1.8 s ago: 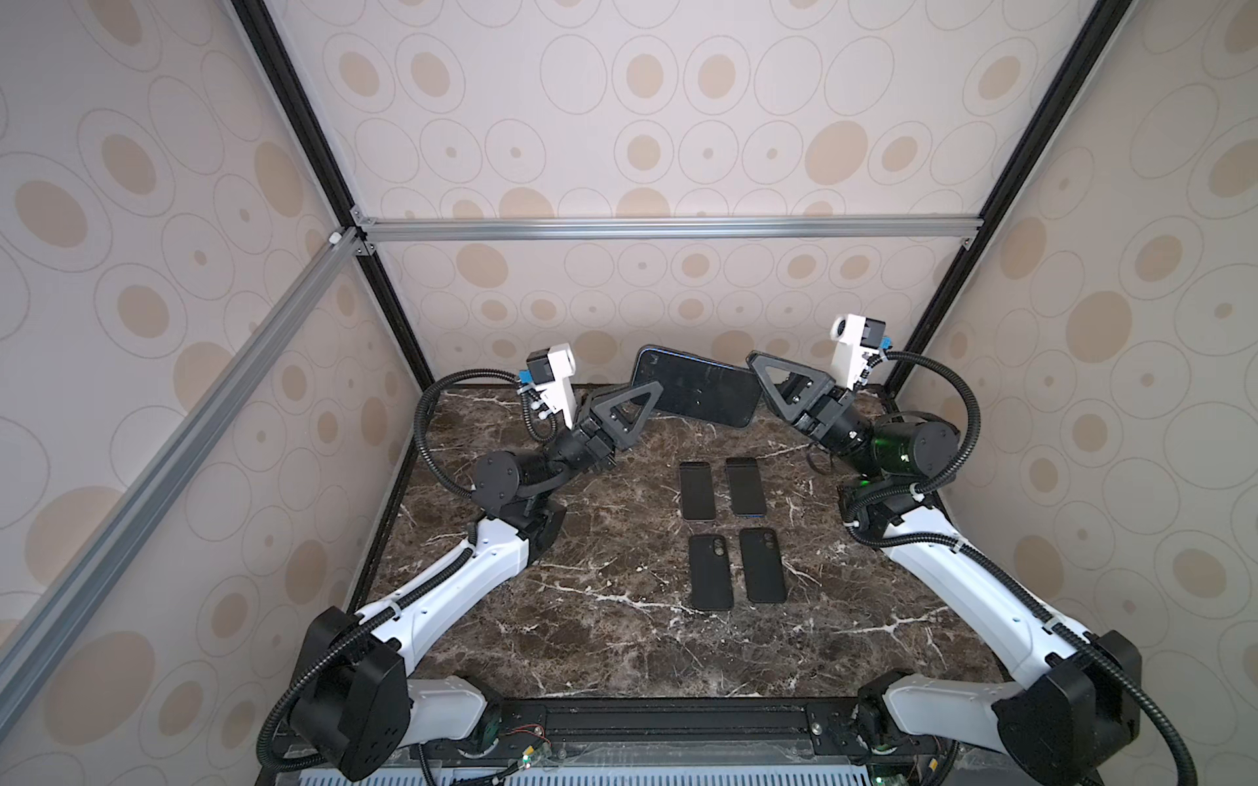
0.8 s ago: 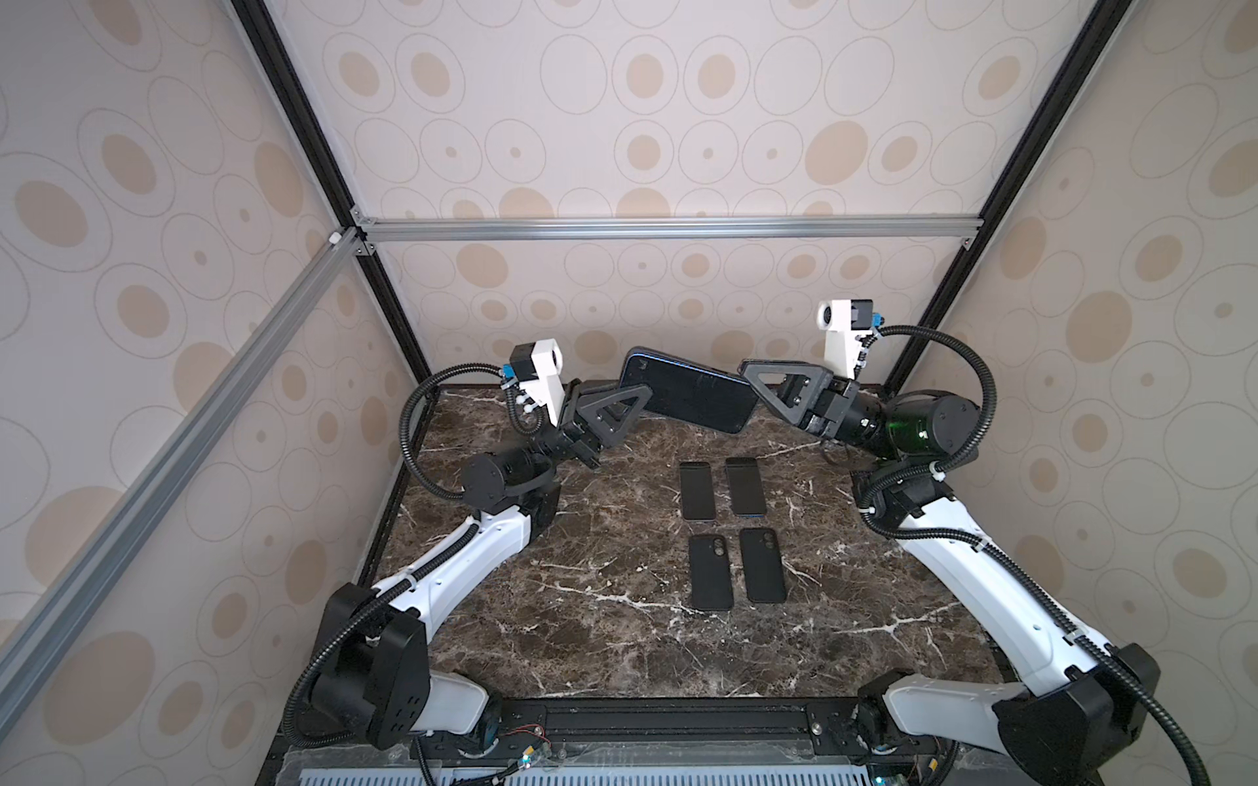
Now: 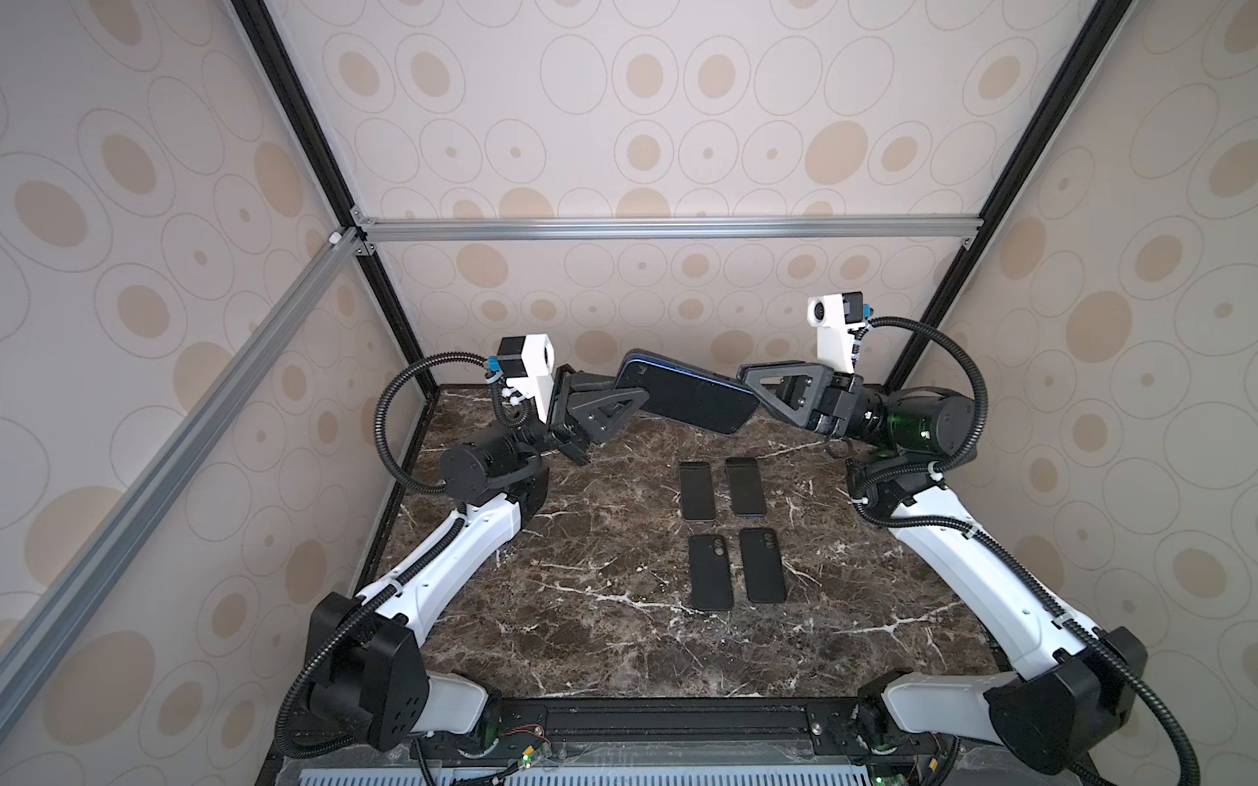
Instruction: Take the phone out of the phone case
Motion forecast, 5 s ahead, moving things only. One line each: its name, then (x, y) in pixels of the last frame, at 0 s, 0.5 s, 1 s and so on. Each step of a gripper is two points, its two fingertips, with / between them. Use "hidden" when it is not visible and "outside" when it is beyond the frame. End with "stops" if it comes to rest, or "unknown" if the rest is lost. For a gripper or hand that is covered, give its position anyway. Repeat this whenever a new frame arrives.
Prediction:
dark phone with blue edge: (686, 391) (686, 393) (680, 389) (676, 387) (674, 387) (677, 394) (695, 423) (680, 423) (680, 432) stops
black phone case: (686, 391) (686, 391) (680, 387) (676, 385) (674, 385) (677, 392) (695, 421) (680, 420) (680, 428) stops
robot's left gripper: (649, 395)/(648, 400) (649, 398)/(648, 404) (648, 392)/(647, 397) (646, 387)/(645, 392) (645, 385)/(644, 390) (644, 383)/(644, 388) (668, 412)/(666, 417) (656, 414)/(656, 420) (666, 421)/(666, 426) stops
robot's right gripper: (744, 376)/(740, 375) (740, 375)/(737, 375) (731, 375)/(728, 375) (724, 376)/(722, 377) (721, 380)/(719, 379) (717, 380)/(715, 379) (693, 374)/(693, 374) (750, 391)/(752, 378) (727, 455)/(727, 431) (723, 471)/(725, 446) (715, 468)/(718, 446)

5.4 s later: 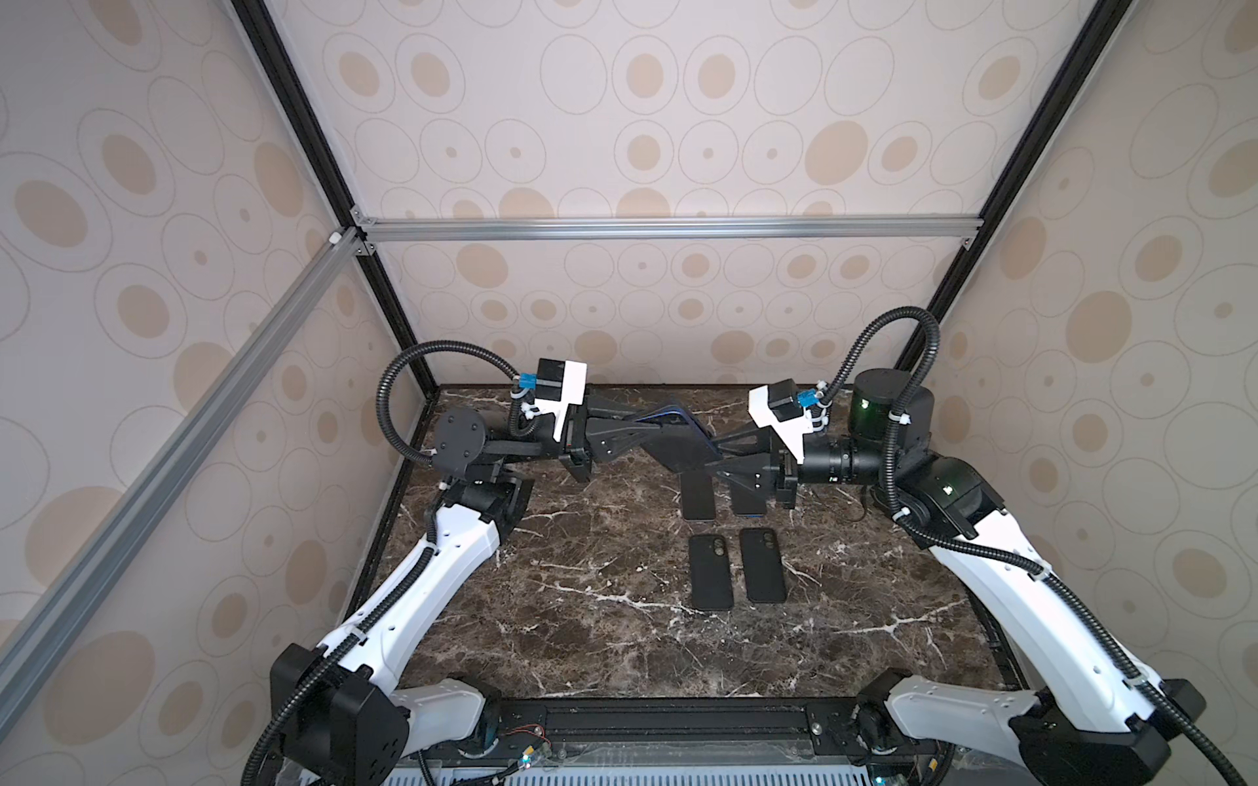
dark phone with blue edge: (676, 440) (678, 445) (682, 449) (686, 451) (693, 452) (707, 452) (715, 458) (686, 485) (655, 479) (646, 488) (645, 490)
black phone case: (676, 436) (676, 439) (676, 442) (676, 443) (674, 443) (662, 439) (642, 434) (588, 424) (568, 453) stops
robot's left gripper: (661, 431)/(661, 437) (665, 432)/(665, 437) (668, 436)/(668, 441) (669, 436)/(668, 441) (662, 422)/(663, 433) (658, 418)/(659, 425) (645, 394)/(647, 397) (590, 385)/(593, 386) (567, 414)/(570, 414) stops
robot's right gripper: (707, 466)/(709, 446) (695, 464)/(696, 447) (690, 459)/(691, 452) (691, 459)/(691, 455) (704, 455)/(704, 452) (722, 456)/(722, 452) (735, 457)/(736, 455) (693, 486)/(695, 486) (657, 479)/(658, 480) (647, 486)/(648, 487) (645, 486)/(650, 489)

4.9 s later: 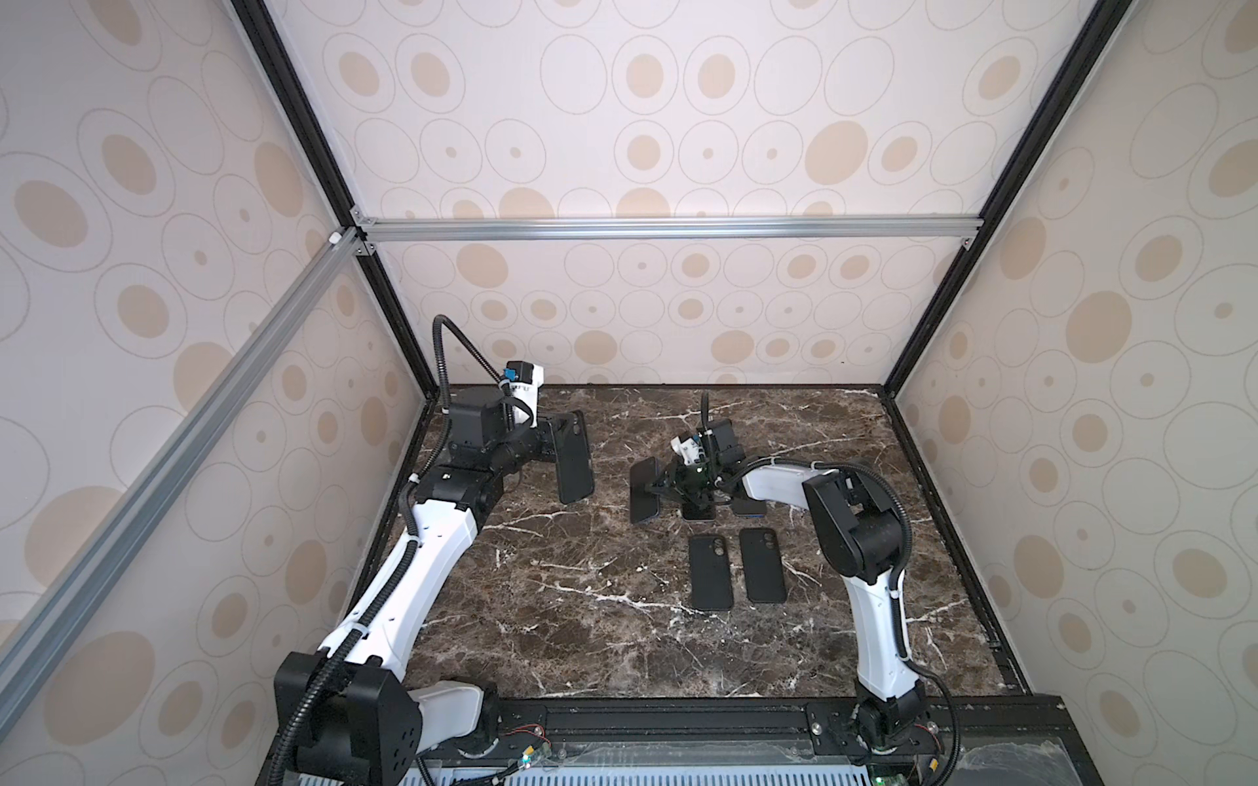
black phone case: (572, 456) (572, 456) (577, 457) (601, 461) (642, 466) (652, 465) (653, 464) (653, 471) (656, 508) (658, 545) (656, 560)
robot's left gripper: (569, 417)/(572, 417) (570, 417)/(572, 417) (570, 418)/(572, 418) (594, 419)/(596, 420) (646, 429)/(647, 430) (650, 426)/(651, 427) (652, 427)/(654, 427) (653, 427)/(654, 428) (625, 415)/(657, 424) (547, 424)/(591, 421) (530, 435)/(574, 428)
robot's right gripper: (646, 488)/(649, 490) (647, 489)/(653, 493) (652, 493)/(660, 499) (673, 455)/(688, 457) (677, 458)/(690, 450) (672, 474)/(682, 467) (674, 464)/(684, 458) (678, 459)/(678, 459) (688, 483)/(688, 483) (683, 544)/(683, 544) (675, 563)/(675, 563)

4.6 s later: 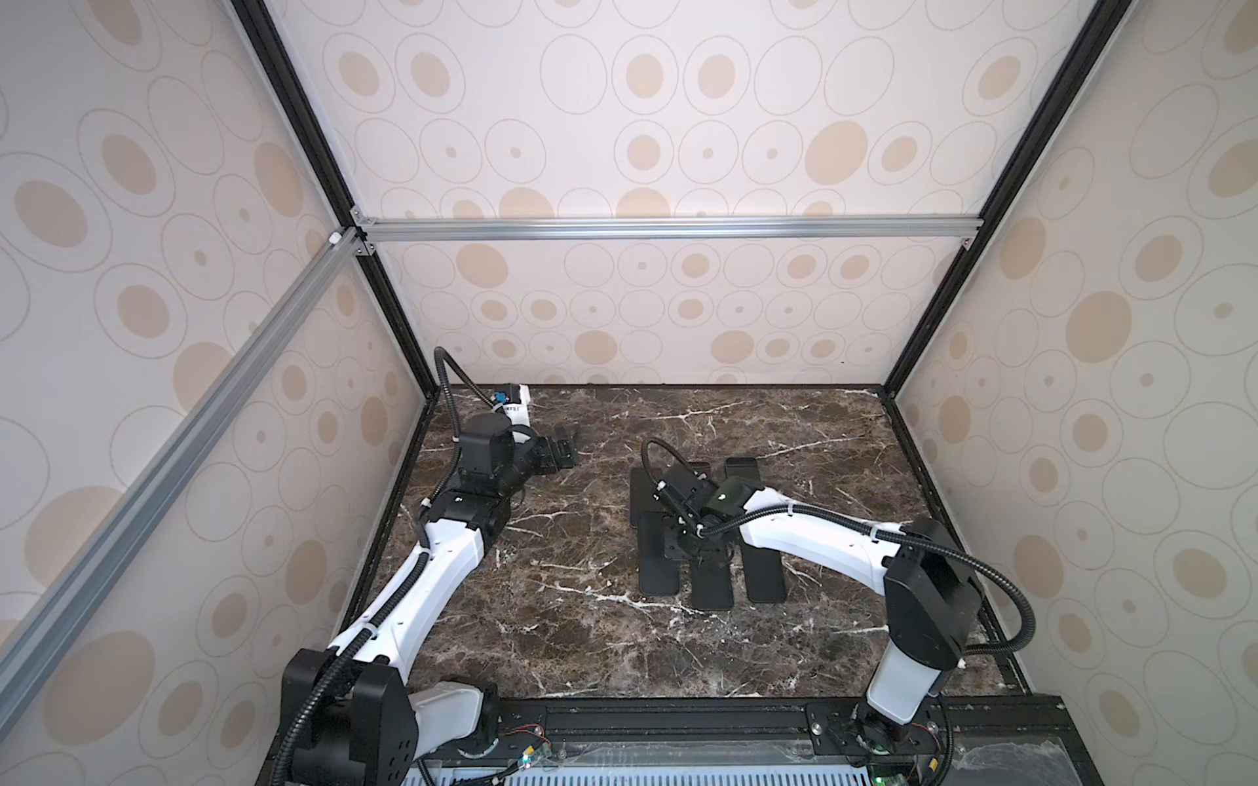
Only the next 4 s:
robot's left gripper: (538, 432)/(582, 427) (529, 435)/(573, 429) (528, 438)/(571, 431) (526, 439)/(570, 432) (565, 432)/(611, 435) (506, 463)/(557, 459) (481, 472)/(532, 466) (474, 458)/(527, 455) (469, 499)/(519, 492)
robot's right gripper: (680, 551)/(680, 551) (674, 565)/(674, 565) (671, 569)/(671, 569) (663, 569)/(675, 569) (688, 502)/(725, 505) (806, 474)/(859, 481) (806, 495)/(854, 496) (794, 498)/(840, 496) (794, 492)/(840, 490)

